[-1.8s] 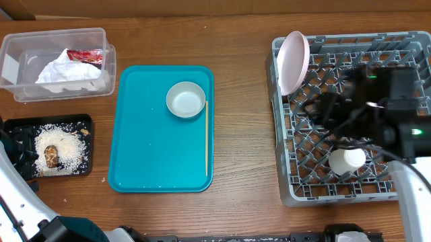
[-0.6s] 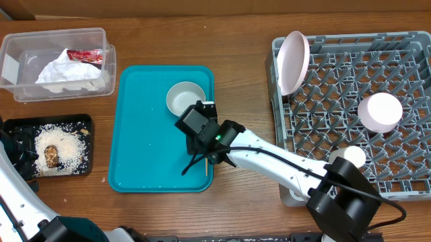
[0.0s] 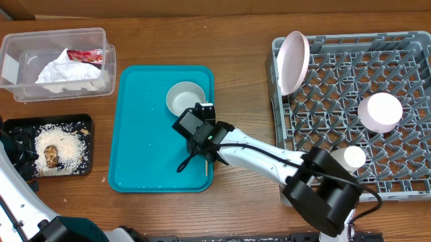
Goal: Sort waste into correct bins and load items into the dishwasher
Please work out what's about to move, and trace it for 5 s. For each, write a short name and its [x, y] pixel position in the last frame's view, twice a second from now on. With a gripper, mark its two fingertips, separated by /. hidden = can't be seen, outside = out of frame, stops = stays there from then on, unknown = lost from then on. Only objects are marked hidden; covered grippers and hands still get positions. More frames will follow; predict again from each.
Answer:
wooden chopstick: [207, 138] [206, 138] [205, 138] [205, 139] [225, 132] [258, 119] [285, 116] [304, 129] [301, 128] [298, 126] [293, 132]
robot's right gripper: [195, 139]/[210, 138] [194, 142]/[209, 139] [200, 142]/[208, 141] [205, 141]/[209, 140] [208, 138]/[208, 138] [241, 105]/[241, 105] [283, 120]/[283, 120] [304, 134]/[305, 134] [292, 135]/[292, 135] [303, 128]/[303, 128] [294, 135]/[294, 135]

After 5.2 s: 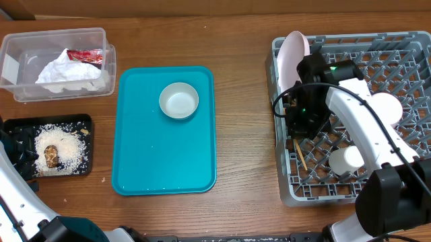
small grey-white bowl: [178, 101] [178, 101] [178, 101] [178, 101] [179, 102] [183, 109] [187, 123] [190, 127] [191, 127] [191, 129] [191, 131]
robot's right gripper: [295, 138]/[295, 138] [294, 137]/[300, 137] [278, 106]/[285, 106] [187, 84]/[218, 84] [188, 106]/[209, 113] [195, 117]/[200, 119] [204, 137]/[209, 138] [157, 127]/[189, 118] [164, 142]/[184, 131] [167, 148]/[181, 140] [172, 146]/[178, 143]

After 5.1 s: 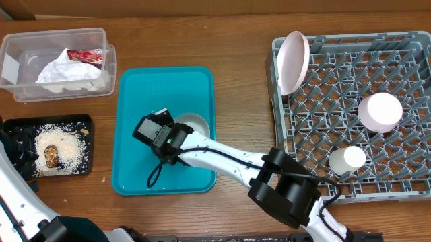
small grey-white bowl: [191, 131] hidden [372, 65] [358, 63] [335, 61] [340, 67] [356, 76] [356, 79] stops
robot's right gripper: [174, 144]/[176, 143] [174, 135]/[174, 135] [314, 65]/[314, 65] [363, 49]/[363, 49] [340, 54]/[340, 54] [346, 57]/[346, 58] [378, 62]/[383, 75] [385, 55]/[385, 55] [363, 71]/[363, 71] [363, 78]/[363, 78] [379, 79]/[379, 79]

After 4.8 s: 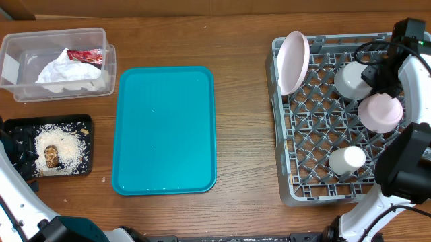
robot's right gripper: [376, 86]/[376, 86] [358, 51]/[359, 52] [217, 76]/[248, 78] [151, 131]/[180, 121] [148, 136]/[177, 124] [156, 128]/[186, 117] [196, 100]/[228, 95] [197, 99]/[228, 94] [209, 99]/[241, 92] [216, 109]/[248, 101] [240, 75]/[275, 74]

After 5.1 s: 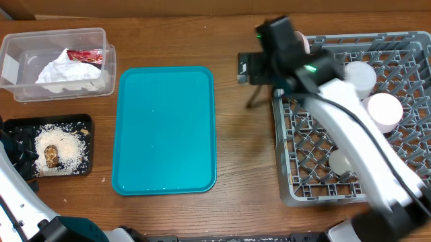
robot's right gripper: [246, 66]/[283, 63] [287, 89]/[324, 90] [305, 124]/[339, 125] [310, 130]/[343, 130] [310, 135]/[342, 136] [319, 133]/[351, 137] stops

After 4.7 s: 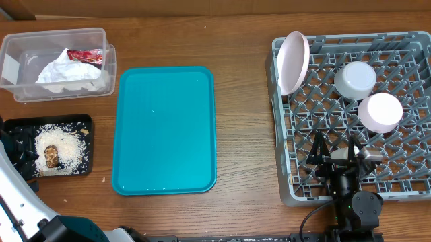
robot's left gripper: [35, 189]/[32, 151] [34, 197]/[35, 157] [79, 142]/[93, 108] [103, 177]/[119, 146] [102, 167]/[130, 146] [132, 144]/[161, 142] [130, 141]/[160, 143] [124, 137]/[160, 142] [127, 138]/[164, 145] stops

